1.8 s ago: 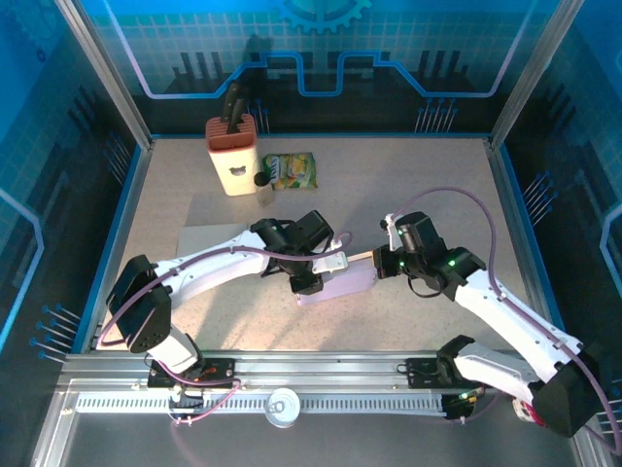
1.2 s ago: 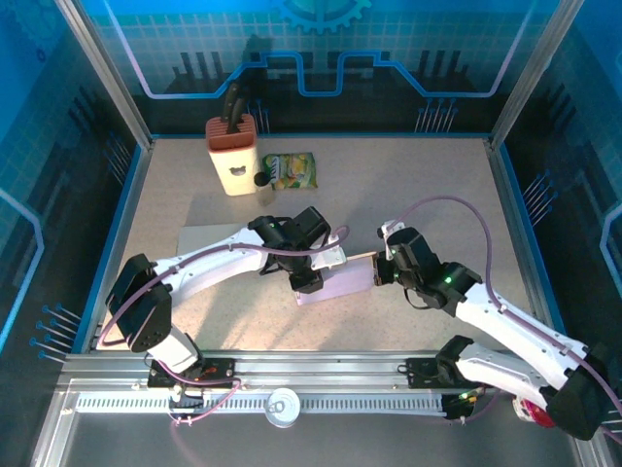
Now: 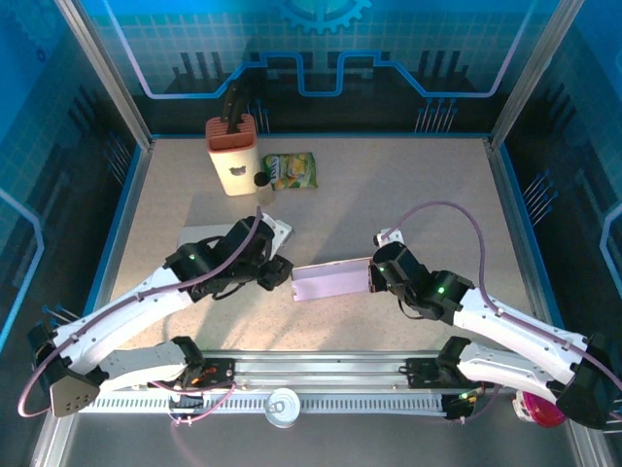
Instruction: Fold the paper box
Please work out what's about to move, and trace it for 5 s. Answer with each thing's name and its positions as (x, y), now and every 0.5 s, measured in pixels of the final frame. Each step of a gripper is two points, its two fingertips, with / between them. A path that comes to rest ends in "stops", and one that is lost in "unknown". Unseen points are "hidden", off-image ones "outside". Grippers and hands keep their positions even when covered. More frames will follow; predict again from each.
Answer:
robot's left gripper: (276, 259)/(288, 266) (280, 270)/(291, 276) (286, 273)/(293, 276) (288, 270)/(292, 272) (290, 269)/(291, 270) stops

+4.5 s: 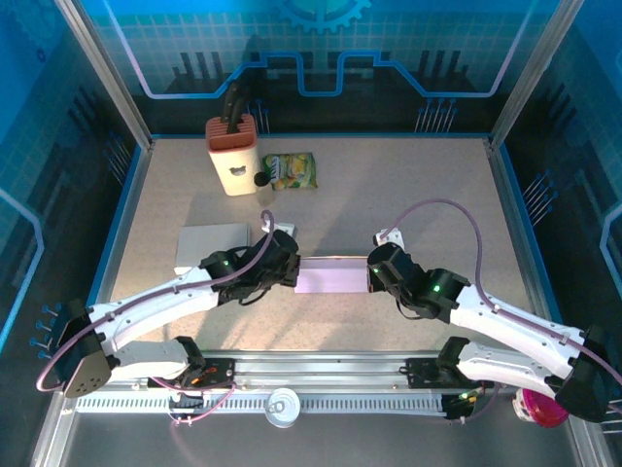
robot's left gripper: (293, 263)/(293, 263) (293, 266)/(293, 266) (296, 268)/(296, 268) (296, 269)/(297, 269) (296, 269)/(296, 269) (297, 270)/(297, 270) (291, 273)/(308, 275) (289, 266)/(304, 262) (290, 269)/(301, 266) stops
robot's right gripper: (377, 262)/(377, 262) (376, 264)/(377, 264) (362, 270)/(383, 272) (379, 260)/(388, 282) (372, 259)/(373, 279) (376, 263)/(376, 274) stops

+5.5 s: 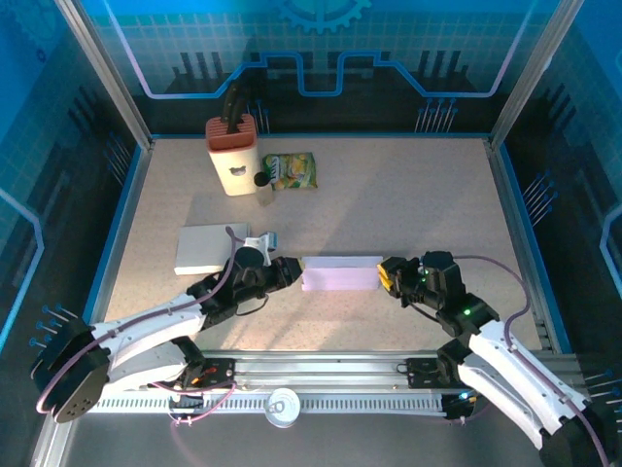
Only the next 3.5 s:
pink paper box: (341, 273) (342, 277) (342, 280) (341, 283) stops
robot's left gripper: (300, 267)/(302, 266) (297, 270)/(299, 269) (302, 284)/(304, 284) (296, 308)/(302, 309) (267, 269)/(293, 261) (207, 237)/(238, 227) (202, 227)/(235, 226) (196, 221)/(228, 219)
robot's right gripper: (380, 266)/(382, 272) (380, 257)/(386, 279) (369, 262)/(375, 286) (374, 289)/(379, 304) (383, 238)/(406, 260) (420, 243)/(454, 250) (410, 227)/(445, 227) (412, 223)/(446, 222)

